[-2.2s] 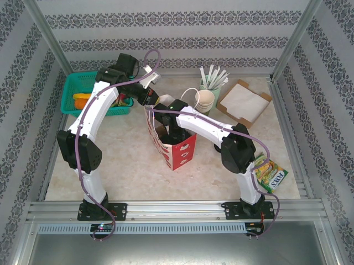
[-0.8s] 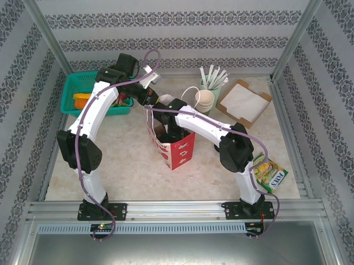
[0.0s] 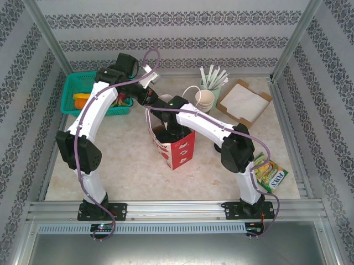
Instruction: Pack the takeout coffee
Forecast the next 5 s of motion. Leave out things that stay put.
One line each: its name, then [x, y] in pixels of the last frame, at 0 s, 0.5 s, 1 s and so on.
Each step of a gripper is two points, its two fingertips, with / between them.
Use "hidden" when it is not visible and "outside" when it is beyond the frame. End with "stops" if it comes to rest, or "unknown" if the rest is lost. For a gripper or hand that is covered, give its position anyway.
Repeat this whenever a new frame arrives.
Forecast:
red and white paper bag: [170, 131] [170, 130] [170, 130] [170, 129] [170, 129] [170, 128] [170, 127] [168, 128] [166, 121] [166, 116] [166, 115]
robot's left gripper: [158, 100]/[158, 100] [159, 100]/[159, 100] [159, 101]/[159, 101] [158, 101]/[158, 101] [157, 100]/[157, 100] [157, 100]/[157, 100] [155, 100]/[155, 100] [149, 109]/[149, 109] [142, 108]/[142, 108] [143, 103]/[145, 103] [142, 99]/[145, 98]
robot's right gripper: [165, 149]/[185, 143] [165, 144]/[184, 138] [166, 131]/[187, 125] [166, 123]/[189, 115] [179, 128]/[201, 127] [180, 134]/[196, 137] [190, 133]/[193, 133] [188, 123]/[192, 124] [180, 111]/[184, 111] [182, 102]/[186, 102] [183, 99]/[188, 99]

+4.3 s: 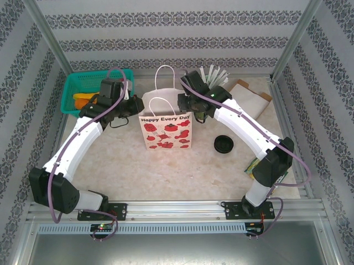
white wrapped straw: [212, 81] [212, 81] [212, 81] [212, 81] hidden hidden hidden hidden hidden [212, 77] [190, 82]
robot's left gripper: [142, 106]/[143, 105] [143, 99]/[145, 99] [142, 99]/[147, 97] [134, 97]/[147, 93] [115, 101]/[134, 94] [110, 103]/[129, 95] [108, 103]/[127, 95] [111, 103]/[130, 95] [108, 108]/[126, 101] [122, 100]/[139, 97] [127, 97]/[142, 97]
robot's right gripper: [182, 103]/[186, 103] [182, 100]/[187, 100] [179, 99]/[190, 99] [180, 91]/[201, 90] [203, 82]/[219, 84] [203, 78]/[212, 80] [202, 81]/[209, 82] [205, 82]/[206, 82] [214, 71]/[215, 71] [221, 70]/[222, 70] [207, 71]/[207, 71]

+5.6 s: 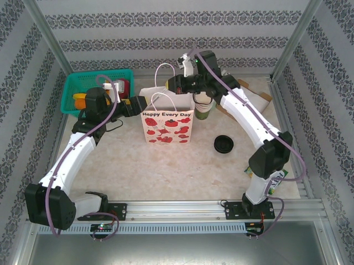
white wrapped straw: [158, 96] [170, 108] [181, 109] stops
cardboard napkin tray: [244, 104] [244, 104] [244, 104] [244, 104] [244, 104] [243, 105] [242, 106] [236, 111] [235, 115] stops
white paper napkin: [244, 103] [244, 103] [244, 103] [244, 103] [244, 103] [243, 104] [242, 105] [236, 111] [234, 115] stops
robot's left gripper: [133, 101]/[147, 100] [134, 101]/[149, 100] [133, 102]/[148, 101] [132, 103]/[148, 102] [131, 103]/[147, 100] [129, 107]/[146, 103] [130, 110]/[146, 105] stops
robot's right gripper: [167, 86]/[167, 86] [165, 90]/[170, 89] [176, 89]/[190, 88] [235, 104]/[250, 111] [255, 114]/[268, 123] [253, 117]/[262, 123] [255, 122]/[255, 122] [244, 128]/[246, 130] [233, 135]/[235, 138] [226, 124]/[236, 132] [224, 118]/[242, 122]

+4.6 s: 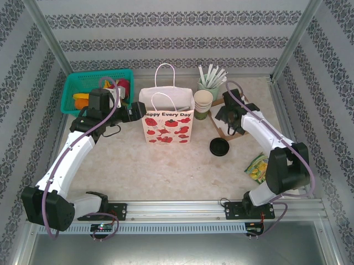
white paper napkin: [235, 116] [235, 116] [235, 116] [235, 116] [234, 117] [234, 116] [234, 115] [235, 111] [240, 108] [246, 102] [251, 99]
robot's right gripper: [223, 118]/[239, 127] [223, 117]/[241, 122] [220, 119]/[237, 124] [219, 119]/[235, 124] [224, 121]/[232, 124] [226, 120]/[231, 121] [228, 118]/[228, 119] [232, 111]/[232, 111] [241, 111]/[241, 111] [252, 102]/[253, 102] [257, 101]/[257, 101]

